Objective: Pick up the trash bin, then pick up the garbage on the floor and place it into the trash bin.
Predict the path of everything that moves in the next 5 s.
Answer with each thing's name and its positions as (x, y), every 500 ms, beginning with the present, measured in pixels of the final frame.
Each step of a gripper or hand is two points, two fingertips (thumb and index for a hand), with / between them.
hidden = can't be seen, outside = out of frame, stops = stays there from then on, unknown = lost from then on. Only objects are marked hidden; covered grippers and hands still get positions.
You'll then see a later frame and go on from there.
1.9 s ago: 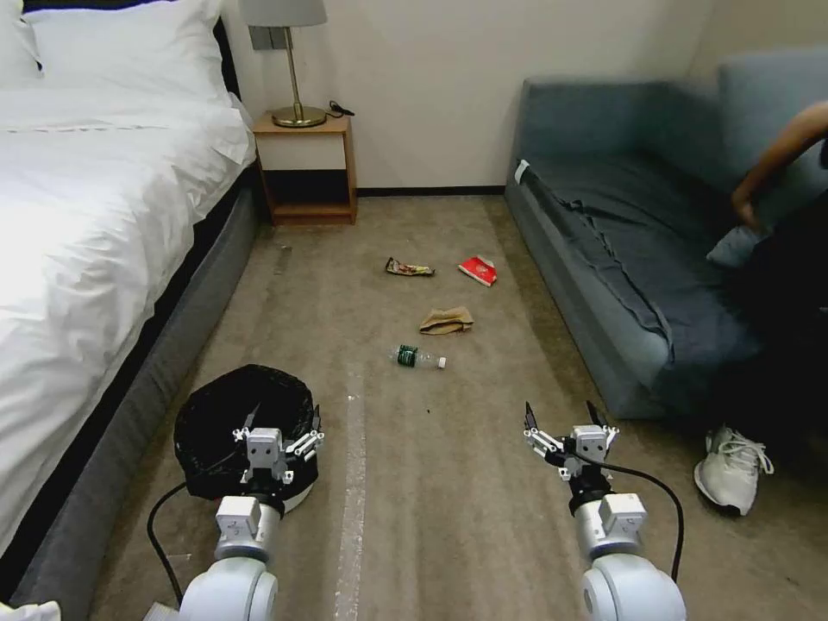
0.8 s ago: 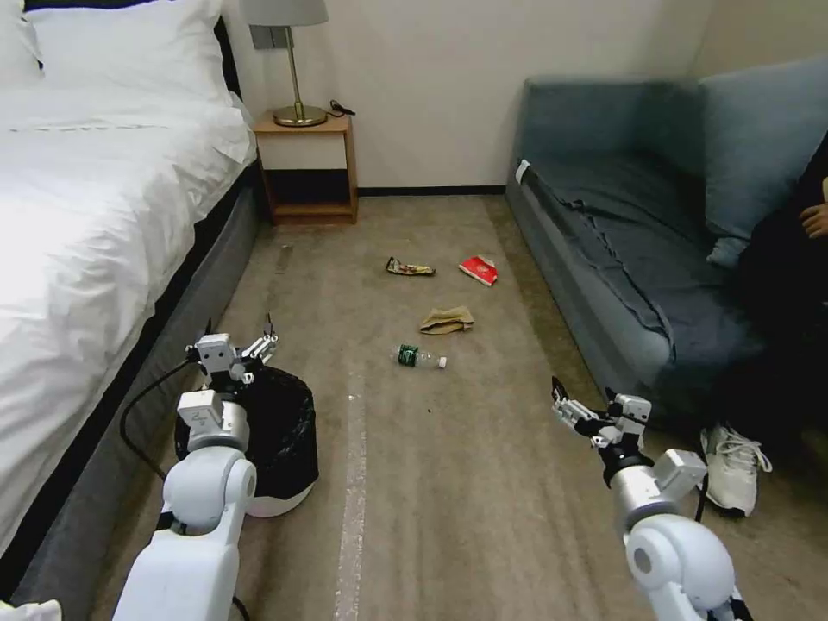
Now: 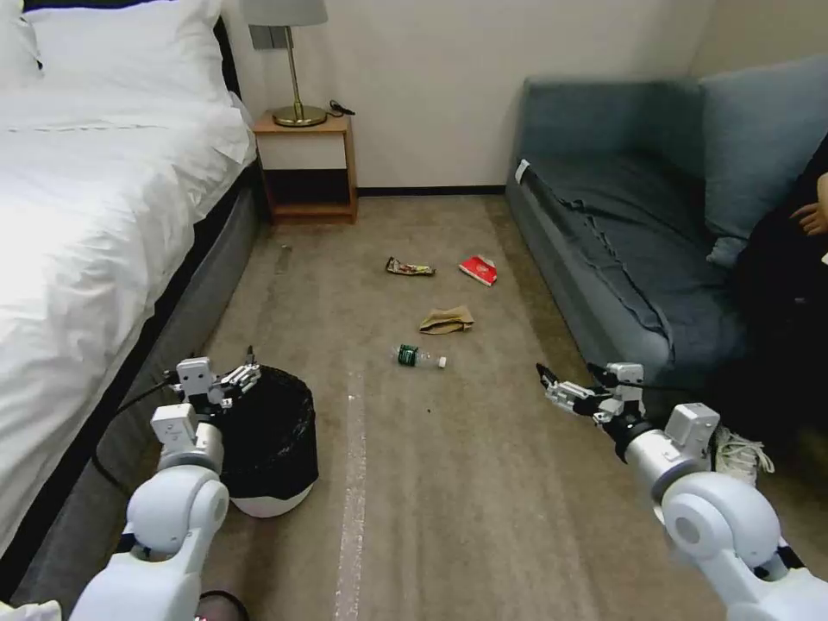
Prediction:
trash bin with black liner: (247, 439) (247, 439) (247, 439) (247, 439) (247, 439) (249, 435) (251, 432) (249, 410) (226, 382) (214, 368) (215, 363)
robot's left gripper: (192, 360)/(252, 352) (153, 383)/(217, 372) (149, 407)/(210, 392) (160, 424)/(216, 411) (168, 431)/(213, 420) (181, 431)/(196, 427) (183, 433)/(189, 432) (186, 392)/(188, 391) (167, 365)/(170, 364) (143, 340)/(146, 339) (150, 340)/(153, 339)
robot's right gripper: (590, 365)/(539, 366) (591, 371)/(541, 372) (589, 375)/(540, 375) (585, 378)/(537, 378) (582, 389)/(534, 389) (583, 391)/(536, 385) (585, 395)/(537, 389) (581, 389)/(534, 387) (580, 391)/(535, 390) stops

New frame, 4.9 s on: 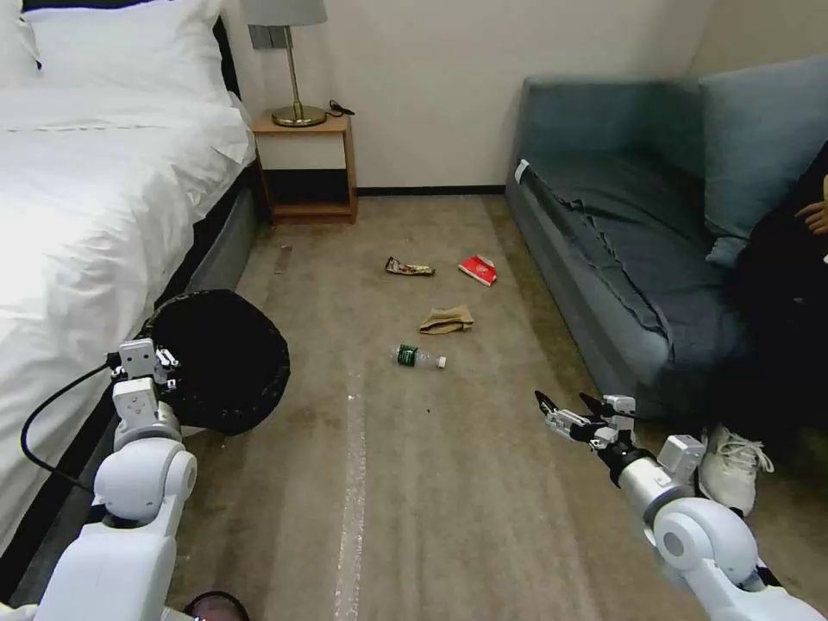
trash bin with black liner: (213, 364) (221, 362) (224, 367) (224, 368) (224, 368) (224, 369) (221, 374) (221, 373) (219, 374) (221, 374) (230, 385)
clear plastic bottle with green label: (418, 357) (418, 357) (418, 362) (418, 371) (418, 385) (418, 404) (418, 433) (418, 472) (419, 512) (419, 532) (419, 536)
crumpled brown paper bag: (448, 321) (448, 321) (449, 325) (450, 332) (451, 343) (453, 358) (454, 382) (458, 413) (461, 442) (463, 459) (463, 462)
red paper carton: (479, 270) (479, 270) (480, 273) (482, 278) (484, 286) (486, 298) (490, 314) (494, 335) (498, 354) (500, 365) (501, 367)
human hand: (796, 215)/(805, 221) (796, 215)/(805, 221) (802, 218)/(811, 225) (815, 225)/(822, 232) outside outside outside outside outside outside outside
robot's left gripper: (148, 339)/(151, 339) (155, 339)/(158, 339) (162, 344)/(165, 344) (158, 344)/(161, 344) (160, 345)/(163, 344) (157, 346)/(160, 345) (157, 351)/(160, 350) (156, 350)/(159, 349) (155, 353)/(158, 352) (154, 352)/(156, 351) (162, 364)/(165, 364)
robot's right gripper: (582, 396)/(538, 394) (582, 395)/(538, 393) (579, 394)/(536, 394) (574, 394)/(531, 395) (575, 394)/(531, 395) (572, 396)/(529, 398) (567, 397)/(524, 399) (563, 396)/(521, 398) (559, 398)/(516, 402) (540, 396)/(498, 406) (502, 382)/(465, 404)

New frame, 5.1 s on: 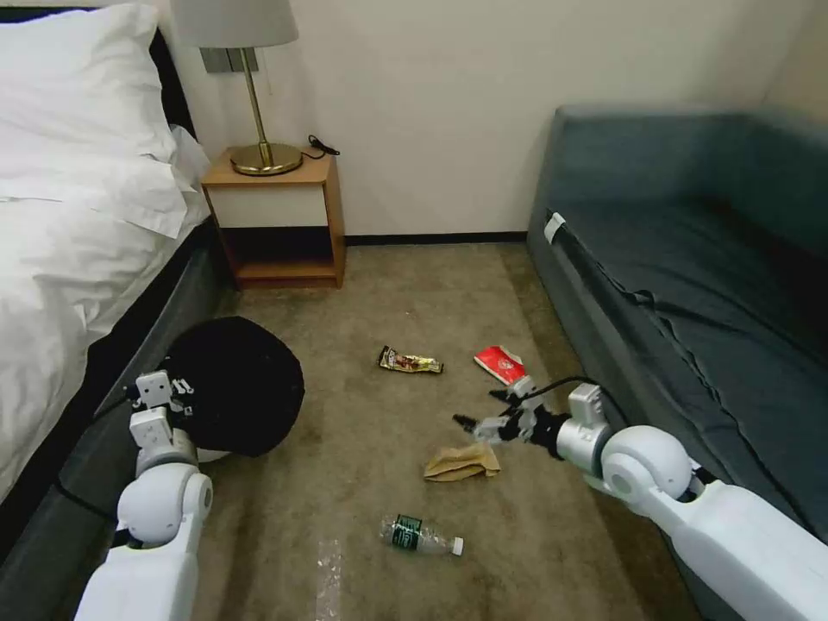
trash bin with black liner: (232, 388) (245, 395) (250, 400) (257, 404) (262, 404) (260, 405) (265, 399) (272, 392) (278, 384) (274, 384) (272, 383)
clear plastic bottle with green label: (419, 536) (419, 536) (419, 536) (419, 536) (419, 533) (419, 519) (395, 461) (365, 391) (335, 322) (269, 335) (261, 370)
robot's left gripper: (167, 371)/(169, 370) (181, 380)/(183, 379) (185, 387)/(188, 386) (195, 387)/(197, 386) (200, 389)/(203, 388) (202, 388)/(205, 387) (200, 382)/(203, 381) (203, 367)/(205, 366) (219, 364)/(222, 364) stops
robot's right gripper: (491, 394)/(455, 418) (458, 471)/(427, 505) (441, 505)/(413, 543) (446, 523)/(422, 562) (444, 528)/(424, 560) (442, 533)/(434, 546) (446, 469)/(439, 479) (438, 371)/(431, 381) (369, 340)/(361, 351) (287, 353)/(277, 364) (290, 375)/(267, 396)

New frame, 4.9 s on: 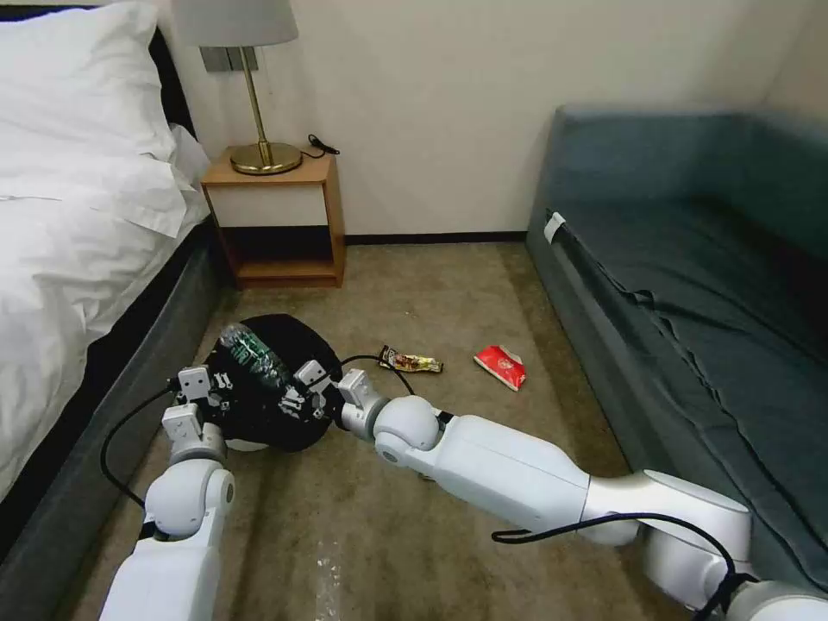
trash bin with black liner: (272, 383) (272, 382) (265, 385) (268, 387) (272, 389) (277, 394) (280, 403) (282, 406) (282, 407) (286, 409) (294, 411)
clear plastic bottle with green label: (260, 361) (265, 405) (258, 409) (259, 410) (264, 410) (267, 416) (270, 424) (272, 427) (272, 427) (275, 428) (281, 429)
crumpled brown paper bag: (463, 462) (463, 462) (463, 462) (463, 462) (463, 462) (463, 462) (462, 462) (461, 463) (460, 465) (461, 464) (468, 434)
robot's left gripper: (214, 363)/(217, 363) (214, 363)/(216, 362) (206, 366)/(209, 366) (211, 370)/(213, 369) (212, 371)/(214, 370) (214, 373)/(217, 373) (224, 384)/(226, 383) (226, 387)/(229, 386) (225, 387)/(227, 386) (227, 390)/(230, 389) (235, 392)/(237, 392)
robot's right gripper: (287, 376)/(269, 393) (308, 365)/(271, 400) (389, 338)/(355, 367) (500, 372)/(473, 400) (497, 412)/(476, 444) (478, 437)/(459, 472) (471, 440)/(455, 476) (463, 445)/(449, 475) (457, 456)/(452, 467) (456, 454)/(456, 454) (464, 428)/(464, 428)

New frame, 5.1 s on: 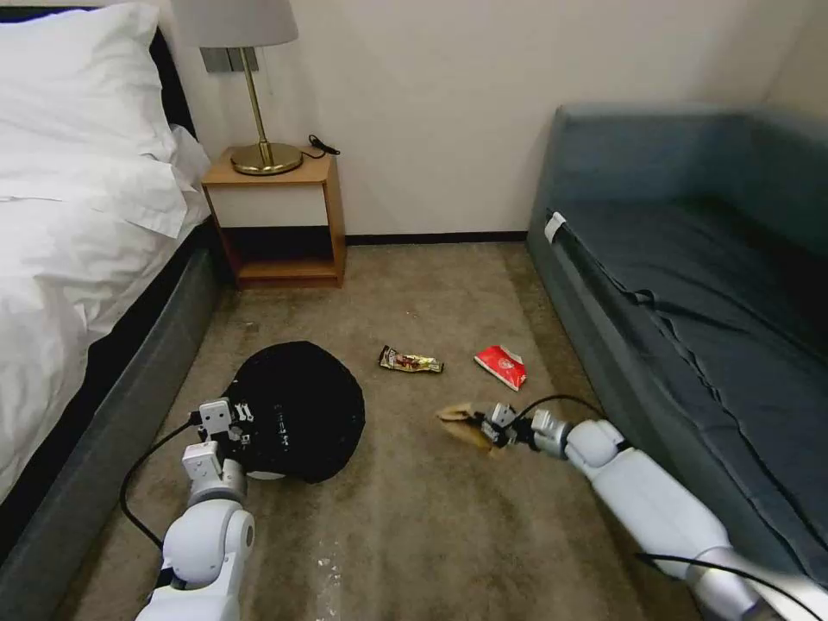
trash bin with black liner: (295, 411) (304, 408) (309, 410) (315, 413) (315, 412) (313, 410) (304, 409) (305, 409) (292, 394) (281, 384) (274, 381)
clear plastic bottle with green label: (282, 430) (291, 424) (298, 428) (304, 431) (305, 431) (303, 430) (295, 427) (300, 422) (287, 409) (276, 399) (270, 396)
crumpled brown paper bag: (470, 427) (433, 369) (367, 377) (301, 385) (298, 375) (321, 356) (313, 362) (321, 439) (309, 425) (298, 415) (291, 413)
robot's left gripper: (235, 393)/(238, 392) (247, 388)/(249, 387) (252, 388)/(254, 388) (261, 391)/(263, 391) (264, 393)/(266, 392) (260, 390)/(262, 390) (249, 389)/(251, 388) (252, 392)/(254, 391) (234, 381)/(237, 380) (225, 365)/(227, 365) (216, 361)/(218, 360)
robot's right gripper: (467, 419)/(467, 419) (433, 362)/(433, 363) (351, 333)/(351, 333) (287, 374)/(287, 374) (294, 375)/(282, 398) (323, 343)/(300, 388) (316, 356)/(298, 406) (323, 360)/(320, 411) (360, 288)/(329, 327) (441, 274)/(400, 283) (489, 332)/(451, 336)

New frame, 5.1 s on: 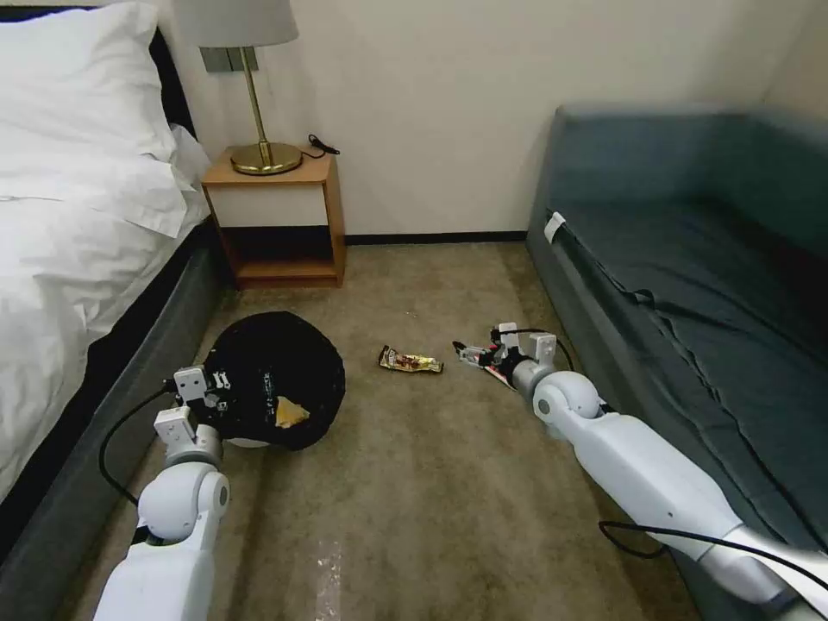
trash bin with black liner: (273, 380) (277, 386) (276, 386) (276, 386) (275, 386) (274, 388) (273, 391) (272, 393) (262, 391) (267, 394) (269, 397)
crumpled brown paper bag: (290, 413) (294, 418) (291, 418) (291, 418) (291, 418) (290, 421) (290, 423) (288, 425) (278, 425) (281, 426) (285, 429)
red paper carton: (501, 367) (501, 367) (502, 369) (508, 390) (515, 412) (522, 439) (528, 463) (532, 479) (532, 479) (532, 478) (536, 473)
robot's left gripper: (215, 361)/(217, 361) (219, 367)/(222, 366) (217, 367)/(219, 366) (215, 367)/(218, 366) (216, 367)/(218, 367) (213, 369)/(216, 368) (212, 372)/(215, 371) (214, 378)/(217, 377) (201, 373)/(203, 373) (209, 373)/(211, 373) (213, 378)/(215, 377)
robot's right gripper: (492, 339)/(454, 343) (495, 345)/(457, 348) (494, 344)/(457, 348) (494, 344)/(456, 347) (494, 346)/(457, 350) (495, 347)/(458, 351) (494, 349)/(456, 353) (497, 373)/(460, 383) (505, 417)/(468, 432) (525, 457)/(489, 474) (535, 464)/(500, 481)

